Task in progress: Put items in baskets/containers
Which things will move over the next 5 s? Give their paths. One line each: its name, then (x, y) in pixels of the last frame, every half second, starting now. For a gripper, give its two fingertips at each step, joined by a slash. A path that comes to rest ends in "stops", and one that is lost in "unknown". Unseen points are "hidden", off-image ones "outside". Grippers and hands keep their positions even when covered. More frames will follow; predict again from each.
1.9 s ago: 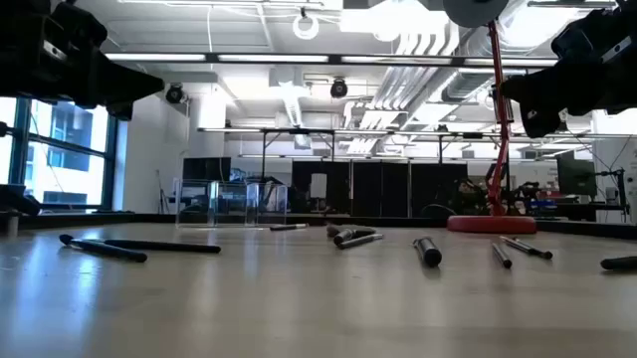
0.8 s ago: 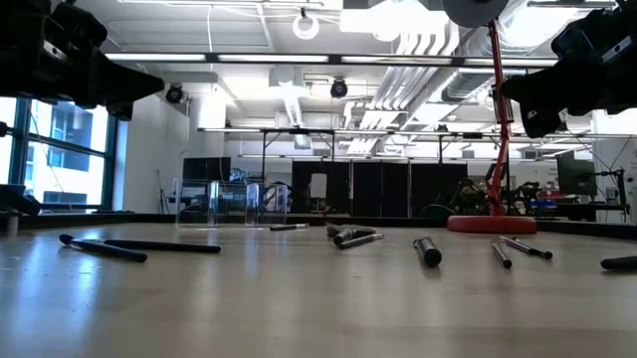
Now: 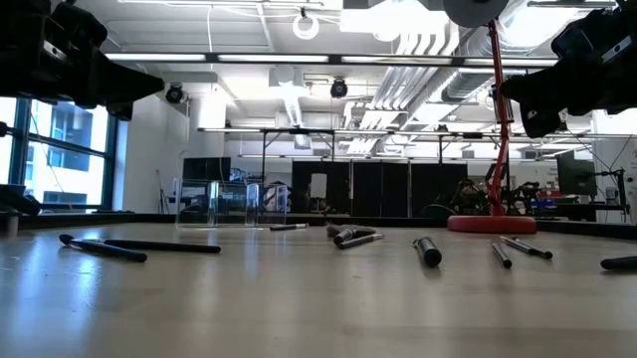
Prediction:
robot's left gripper: (162, 90)/(162, 90) (162, 89)/(162, 89) (165, 91)/(165, 91) (169, 29)/(169, 29) (226, 29)/(226, 29) (276, 62)/(276, 62) (272, 59)/(272, 59) (229, 83)/(234, 79) (145, 148)/(156, 139) (72, 194)/(55, 193) (59, 222)/(28, 225)
robot's right gripper: (502, 91)/(501, 91) (502, 91)/(501, 91) (501, 91)/(501, 91) (502, 91)/(501, 91) (501, 91)/(501, 91) (501, 91)/(501, 91) (502, 91)/(501, 91) (502, 91)/(501, 91) (502, 70)/(502, 70) (472, 64)/(472, 64) (438, 51)/(438, 51)

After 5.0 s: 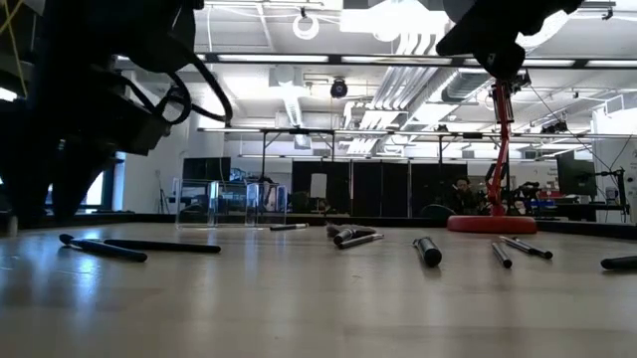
slim black makeup brush: (104, 249) (104, 249) (104, 249) (114, 239) (163, 193) hidden (324, 105) (324, 111) (324, 115) stops
slim black makeup brush: (152, 246) (152, 246) (152, 246) (187, 242) (258, 236) (310, 234) (321, 234) stops
robot's left gripper: (63, 222)/(32, 225) (87, 238)/(56, 243) (74, 241)/(46, 244) (38, 242)/(37, 242) (80, 187)/(80, 187) (197, 152)/(197, 152) (290, 97)/(290, 97) (295, 106)/(295, 106) (294, 109)/(294, 109) (296, 110)/(296, 110) (301, 111)/(302, 110)
robot's right gripper: (438, 49)/(438, 49) (440, 32)/(440, 32) (438, 33)/(438, 33) (431, 40)/(431, 40) (438, 72)/(438, 72) (413, 138)/(411, 138) (375, 109)/(373, 95) (337, 123)/(329, 105) (333, 125)/(327, 107) (333, 123)/(332, 121) (333, 124)/(333, 124)

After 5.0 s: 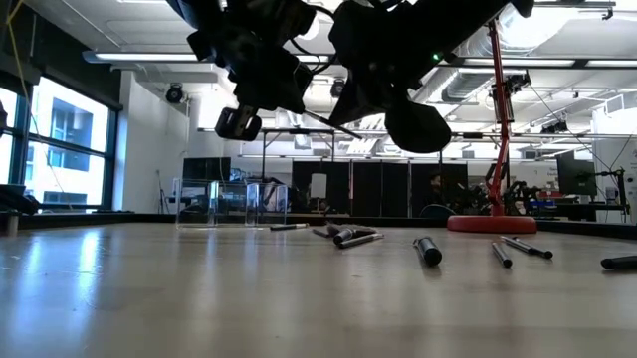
slim black makeup brush: (323, 120) (320, 119) (324, 110) (326, 103) (325, 103) (324, 102) (324, 100) (313, 101) (296, 102) (306, 101) (288, 117)
robot's left gripper: (301, 110)/(302, 109) (301, 110)/(301, 109) (300, 106)/(300, 106) (296, 96)/(296, 96) (295, 94)/(295, 94) (299, 104)/(299, 104) (312, 117)/(317, 104) (271, 98)/(274, 91) (208, 99)/(211, 90) (186, 89)/(188, 79) (185, 90)/(190, 85)
robot's right gripper: (333, 124)/(333, 124) (334, 125)/(333, 123) (338, 125)/(330, 110) (328, 126)/(318, 109) (321, 117)/(320, 114) (321, 119)/(320, 117) (327, 120)/(326, 118) (348, 121)/(348, 120) (304, 127)/(306, 128) (292, 92)/(292, 94) (270, 114)/(271, 115)

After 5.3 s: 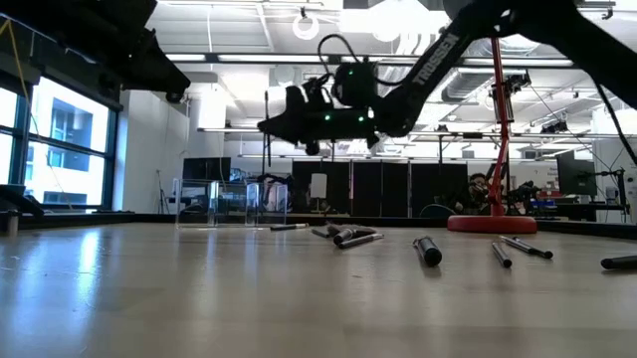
slim black makeup brush: (268, 129) (264, 157) (259, 184) (258, 195) stops
robot's left gripper: (186, 87)/(191, 82) (186, 86)/(191, 80) (187, 84)/(192, 78) (187, 84)/(192, 79) (188, 84)/(192, 79) (190, 84)/(196, 72) (200, 97)/(206, 81) (236, 108)/(246, 93) (305, 126)/(329, 115) (352, 186)/(380, 176) (338, 214)/(365, 209)
robot's right gripper: (257, 126)/(257, 127) (252, 145)/(253, 145) (251, 145)/(253, 147) (251, 137)/(253, 140) (254, 97)/(255, 98) (302, 113)/(302, 113) (393, 130)/(393, 130) (461, 156)/(462, 156) (500, 151)/(500, 151) stops

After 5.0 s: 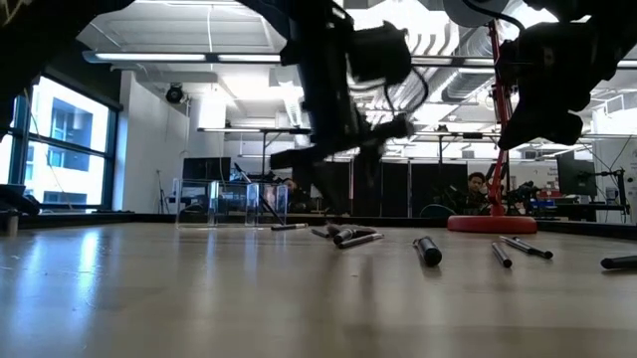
large fluffy powder brush: (350, 233) (350, 233) (339, 231) (333, 230) (336, 230) (350, 193) (363, 124) (342, 112) (305, 129) (260, 131) (229, 137)
black brush with silver ferrule: (360, 241) (360, 241) (367, 239) (376, 239) stops
robot's left gripper: (338, 214)/(365, 209) (338, 223)/(365, 220) (339, 228)/(366, 225) (336, 246)/(364, 244) (344, 246)/(351, 246) (351, 205)/(358, 204) (388, 111)/(392, 109) (366, 115)/(369, 114) (322, 132)/(324, 130) (276, 121)/(277, 119) (240, 127)/(241, 125)
robot's right gripper: (503, 148)/(503, 149) (502, 147)/(502, 148) (502, 147)/(502, 148) (502, 147)/(502, 148) (502, 147)/(502, 148) (502, 147)/(502, 148) (500, 148)/(500, 148) (489, 141)/(489, 142) (467, 124)/(467, 125) (456, 114)/(457, 114) (455, 117)/(455, 117)

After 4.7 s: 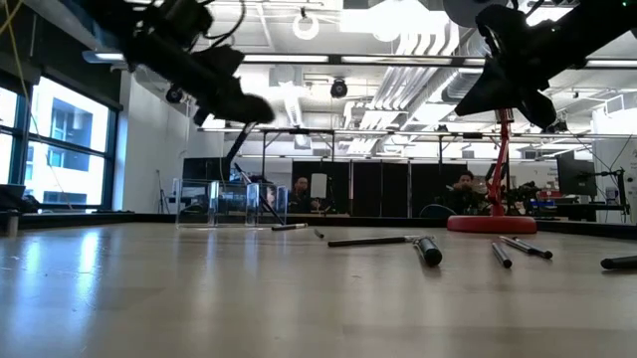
large fluffy powder brush: (245, 132) (218, 140) (204, 149) (197, 161) (204, 177) (207, 183) stops
robot's left gripper: (259, 121)/(260, 120) (229, 127)/(231, 126) (215, 129)/(216, 127) (206, 144)/(208, 143) (206, 145)/(209, 142) (211, 133)/(214, 130) (238, 98)/(239, 98) (263, 83)/(263, 83) (291, 83)/(291, 83) (302, 105)/(304, 103) (298, 110)/(311, 99)

